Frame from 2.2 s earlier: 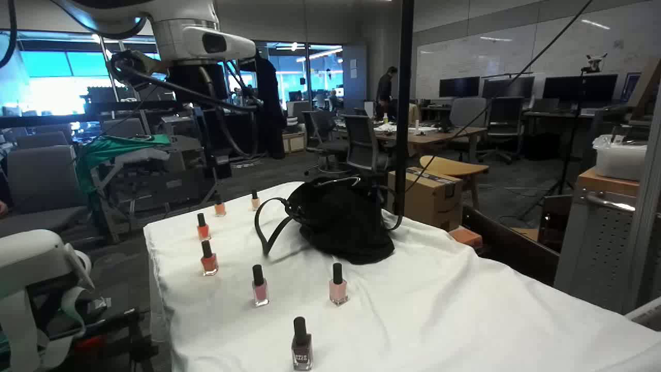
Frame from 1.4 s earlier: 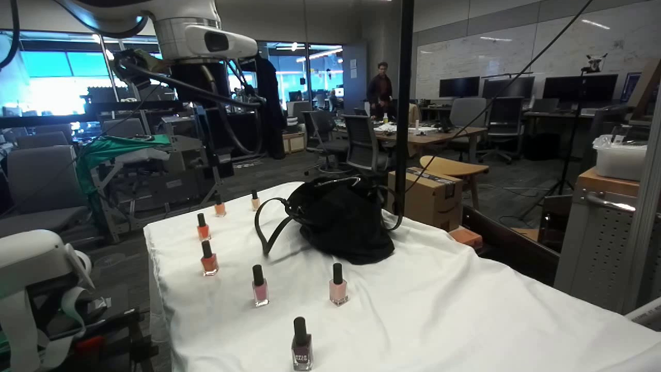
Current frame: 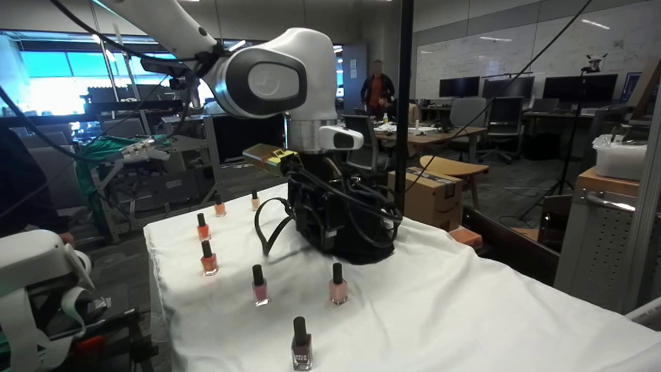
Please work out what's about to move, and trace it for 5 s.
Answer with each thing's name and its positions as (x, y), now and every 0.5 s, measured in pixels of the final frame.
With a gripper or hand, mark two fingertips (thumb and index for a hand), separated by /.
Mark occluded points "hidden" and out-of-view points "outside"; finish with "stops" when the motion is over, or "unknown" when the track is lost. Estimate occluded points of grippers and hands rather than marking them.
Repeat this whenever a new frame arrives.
light pink nail polish bottle: (338, 284) (338, 284) (338, 284) (338, 284) (338, 284) (338, 284) (338, 273) (338, 256) (338, 239) (337, 217) (336, 195)
human hand: (72, 240)/(69, 247) (73, 238)/(70, 247) (74, 237)/(71, 246) (74, 237)/(71, 246) (74, 237)/(71, 246) (74, 237)/(71, 246) (73, 237)/(70, 245) (71, 237)/(68, 245) (68, 237)/(65, 244) (75, 237)/(75, 244) (84, 237)/(85, 245)
gripper: (328, 247)/(302, 231) (341, 273)/(312, 255) (346, 288)/(315, 269) (345, 300)/(313, 280) (345, 302)/(314, 283) (350, 301)/(318, 282) (344, 301)/(324, 289) (341, 300)/(327, 292) (348, 264)/(335, 258) (339, 196)/(327, 194) (331, 175)/(321, 175)

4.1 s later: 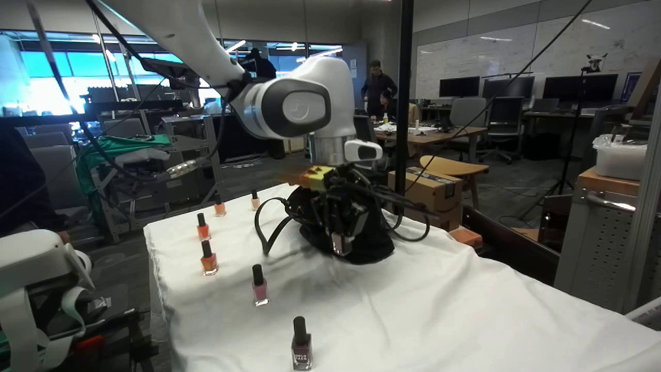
light pink nail polish bottle: (338, 237) (337, 214) (336, 192) (335, 172) hidden hidden hidden hidden hidden hidden hidden
human hand: (68, 237)/(65, 244) (77, 237)/(76, 245) (85, 237)/(87, 245) (93, 238)/(97, 246) (95, 240)/(100, 248) (95, 242)/(101, 249) (96, 243)/(101, 251) (96, 241)/(101, 250) (91, 243)/(96, 252) (85, 242)/(90, 252) (79, 239)/(85, 247)
gripper: (348, 254)/(335, 248) (336, 190)/(325, 189) (332, 175)/(322, 174) (346, 181)/(336, 180) (359, 181)/(339, 180) (353, 163)/(335, 162) (332, 170)/(325, 166) (309, 206)/(316, 197) (300, 241)/(314, 226) (300, 280)/(318, 255) (299, 314)/(313, 281)

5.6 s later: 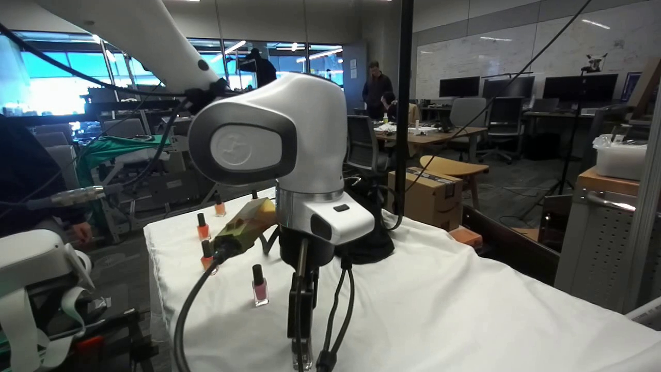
gripper: (302, 350)/(307, 306) outside/(302, 326) outside/(306, 329) outside/(306, 331) outside/(309, 331) (314, 359)/(312, 314) (295, 354)/(297, 312) (284, 360)/(288, 317) (285, 369)/(291, 324) (286, 370)/(293, 324) (290, 369)/(296, 322)

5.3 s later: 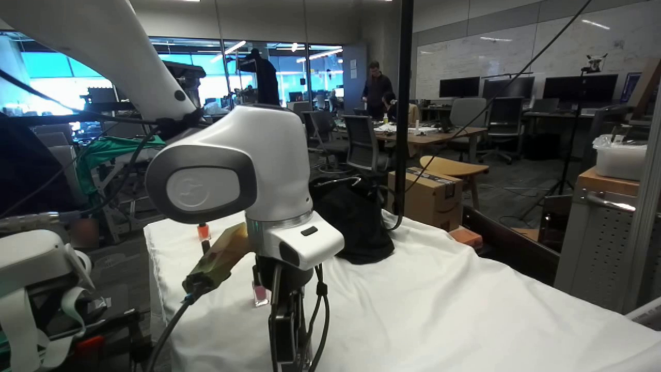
dark purple nail polish bottle: (302, 345) (302, 345) (302, 345) (301, 345) (300, 344) (303, 329) (316, 241) (331, 165) (350, 154) (357, 161) (353, 176)
gripper: (292, 369)/(297, 322) outside/(296, 326) outside/(297, 325) outside/(297, 332) (293, 365)/(296, 344) (298, 353)/(299, 333) (315, 257)/(312, 249) (330, 166)/(324, 166) (354, 162)/(346, 163) (363, 167)/(354, 168) (355, 182)/(346, 182)

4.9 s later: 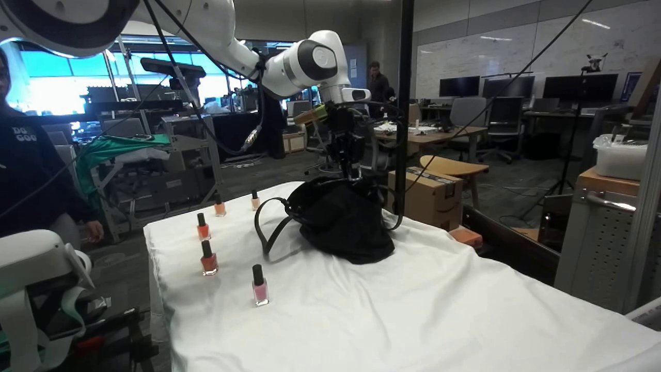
human hand: (90, 235)/(95, 242) (90, 235)/(95, 242) (89, 238)/(94, 245) (88, 245)/(94, 253) (88, 247)/(95, 255) (87, 243)/(92, 250) (86, 240)/(90, 247) stops
gripper: (357, 177)/(348, 178) (355, 189)/(346, 189) (361, 187)/(343, 188) (352, 170)/(333, 170) (324, 180)/(312, 177) (290, 224)/(287, 211) (282, 259)/(279, 240) (280, 275)/(273, 253) (273, 290)/(264, 266) (273, 303)/(259, 279) (274, 310)/(258, 286)

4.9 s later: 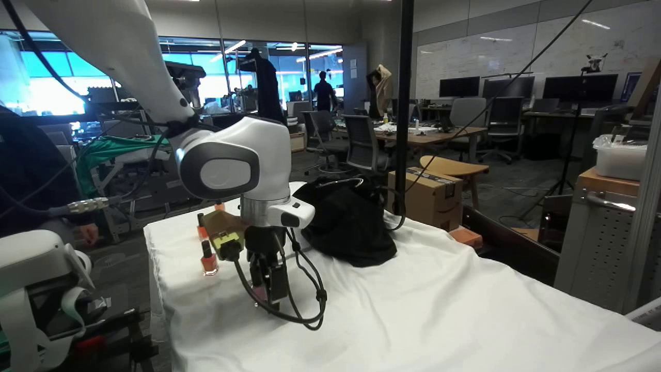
mauve nail polish bottle: (259, 286) (259, 286) (259, 286) (259, 286) (259, 286) (259, 286) (259, 286) (259, 286) (274, 253) (289, 218) (301, 196)
gripper: (274, 310)/(258, 286) (279, 305)/(262, 282) (282, 298)/(264, 277) (275, 295)/(259, 274) (265, 303)/(250, 281) (269, 302)/(255, 280) (271, 302)/(256, 280) (267, 301)/(259, 289) (264, 301)/(258, 291) (289, 252)/(282, 246) (324, 184)/(316, 183)

